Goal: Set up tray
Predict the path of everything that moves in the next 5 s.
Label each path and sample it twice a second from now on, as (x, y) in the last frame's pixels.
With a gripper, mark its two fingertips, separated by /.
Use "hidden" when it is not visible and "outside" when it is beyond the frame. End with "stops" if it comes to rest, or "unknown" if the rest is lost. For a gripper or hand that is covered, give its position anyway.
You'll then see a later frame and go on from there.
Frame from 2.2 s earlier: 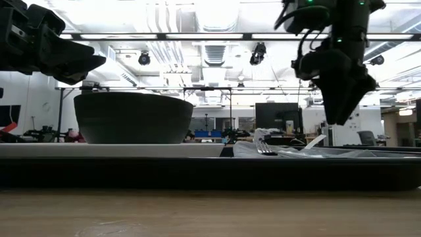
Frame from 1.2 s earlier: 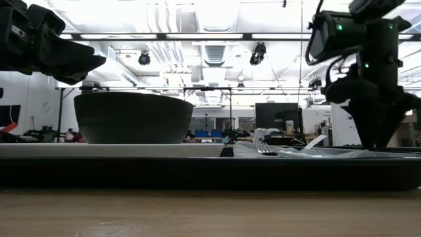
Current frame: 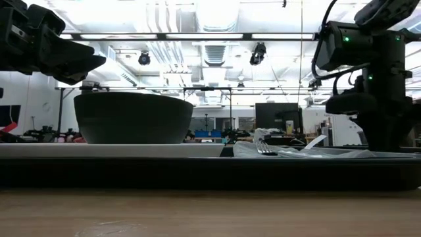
spoon with teal handle: hidden (356, 136) (328, 127) (292, 123) (265, 120) (264, 130) (265, 145) (266, 147) (266, 151) stops
robot's right gripper: (382, 162)/(385, 162) (344, 136)/(348, 136) (328, 135)/(332, 136) (286, 133)/(289, 134) (257, 120)/(261, 122) (259, 133)/(263, 134) (259, 150)/(264, 152) (260, 152)/(265, 153) (261, 153)/(271, 156) (256, 153)/(274, 156) (262, 142)/(277, 145)

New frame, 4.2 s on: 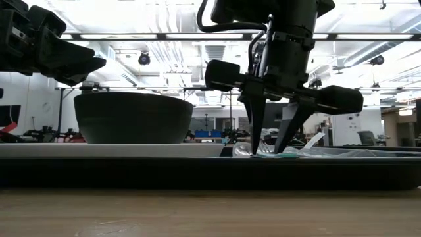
robot's right gripper: (257, 153)/(274, 157) (255, 150)/(271, 154) (273, 131)/(287, 133) (294, 119)/(310, 119) (333, 125)/(351, 126) (365, 135)/(385, 136) (360, 138)/(378, 138) (367, 144)/(384, 143) (381, 160)/(400, 160) (379, 160)/(385, 160) (365, 152)/(366, 152)

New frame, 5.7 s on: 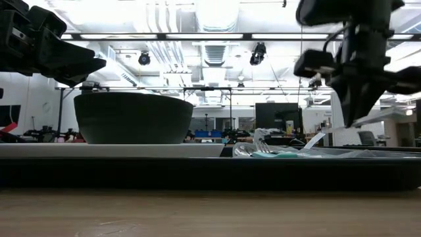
light grey knife: (364, 122) (350, 132) (335, 142) (321, 151) (327, 153) stops
robot's right gripper: (352, 128)/(353, 128) (320, 125)/(321, 126) (312, 145)/(313, 145) (300, 159)/(301, 159) (307, 159)/(307, 159) (301, 159)/(314, 159) (300, 157)/(320, 156) (264, 128)/(275, 127) (247, 114)/(255, 112) (247, 103)/(252, 97) (252, 101)/(256, 94)

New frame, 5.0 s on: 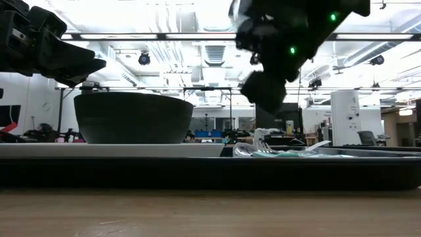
robot's right gripper: (252, 101)/(256, 94) (248, 49)/(249, 49) (296, 40)/(296, 41) (308, 44)/(308, 45) (329, 17)/(327, 21) (342, 14)/(339, 18) (342, 17)/(338, 20) stops

